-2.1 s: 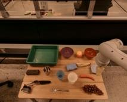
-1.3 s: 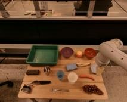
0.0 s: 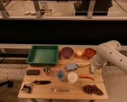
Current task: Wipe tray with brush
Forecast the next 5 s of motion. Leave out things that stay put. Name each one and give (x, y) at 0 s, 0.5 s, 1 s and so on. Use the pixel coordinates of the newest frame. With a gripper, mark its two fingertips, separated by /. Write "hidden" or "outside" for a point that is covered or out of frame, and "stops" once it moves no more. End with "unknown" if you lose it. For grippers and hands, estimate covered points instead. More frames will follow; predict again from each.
robot's right gripper: (95, 76)/(90, 61) (93, 78)/(86, 64) (88, 80)/(80, 65) (84, 82)/(76, 67) (76, 84)/(67, 70) (69, 86)/(60, 71) (64, 88)/(54, 73) (56, 89)/(47, 75) (51, 91)/(42, 77) (47, 93)/(38, 78) (42, 94)/(33, 80)

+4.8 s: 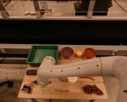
robot's right gripper: (44, 93)/(35, 79) (42, 94)/(33, 81) (40, 95)/(31, 81) (32, 95)/(25, 81) (34, 91)/(27, 78) (37, 90)/(31, 77) (38, 90)/(32, 77) (41, 87)/(36, 75) (40, 88)/(35, 76) (41, 87)/(37, 77) (41, 86)/(37, 78)

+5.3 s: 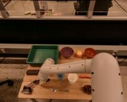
black-handled brush: (35, 85) (34, 87) (33, 86) (33, 84) (31, 80) (30, 74) (30, 71) (31, 69) (32, 67) (33, 65) (34, 63)
robot's right gripper: (39, 85)/(37, 80) (37, 83)/(36, 82) (36, 82)/(36, 81) (35, 79)/(34, 78) (33, 76)/(33, 75) (32, 70)/(32, 69) (33, 64)/(32, 63) (33, 55)/(33, 54) (34, 50)/(34, 49) (37, 50)/(36, 49) (39, 49)/(39, 48)

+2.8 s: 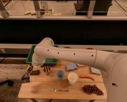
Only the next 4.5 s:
black-handled brush: (30, 71) (31, 70) (32, 68) (33, 66) (34, 64) (35, 62) (36, 60) (37, 58) (38, 56) (39, 55)
robot's right gripper: (33, 67)/(32, 66) (33, 58)/(33, 57) (33, 52)/(33, 51) (37, 50)/(37, 49) (37, 49)/(37, 48) (39, 49)/(39, 48) (40, 49)/(40, 48) (41, 48)/(41, 48) (40, 48)/(40, 48) (42, 49)/(42, 49)

